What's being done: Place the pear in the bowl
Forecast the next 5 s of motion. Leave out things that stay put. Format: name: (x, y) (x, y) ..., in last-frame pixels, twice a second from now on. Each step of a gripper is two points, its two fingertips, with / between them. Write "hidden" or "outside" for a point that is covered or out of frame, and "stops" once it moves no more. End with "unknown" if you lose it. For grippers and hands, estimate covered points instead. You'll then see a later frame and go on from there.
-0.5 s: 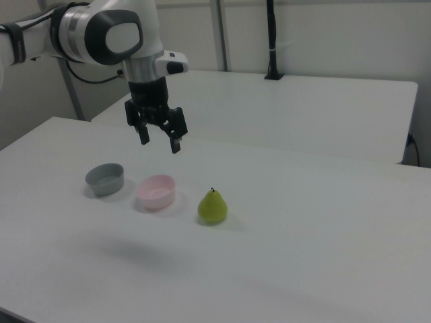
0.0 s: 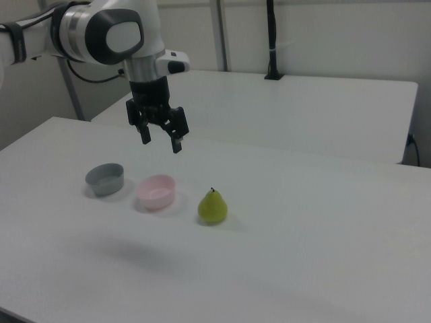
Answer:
green pear: (213, 207) (213, 207) (213, 207) (213, 207) (213, 206) (212, 205) (210, 199) (200, 170) (182, 164) (160, 171) (155, 182)
gripper: (177, 151)/(149, 143) (189, 152)/(162, 145) (205, 160)/(178, 155) (218, 169)/(192, 165) (223, 195)/(197, 192) (225, 208)/(199, 206) (227, 197)/(203, 196) (220, 164)/(195, 162) (173, 154)/(150, 154) (161, 163)/(138, 164) (168, 185)/(145, 187)

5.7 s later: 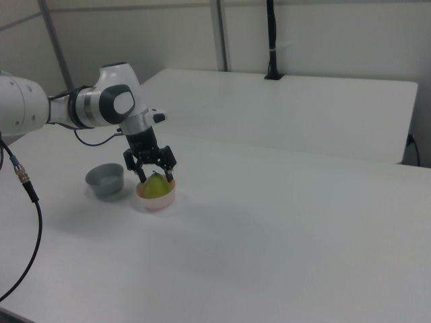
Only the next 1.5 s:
gripper: (170, 181)/(145, 182) (165, 151)/(139, 150) (170, 149)/(144, 146) (183, 152)/(156, 145)

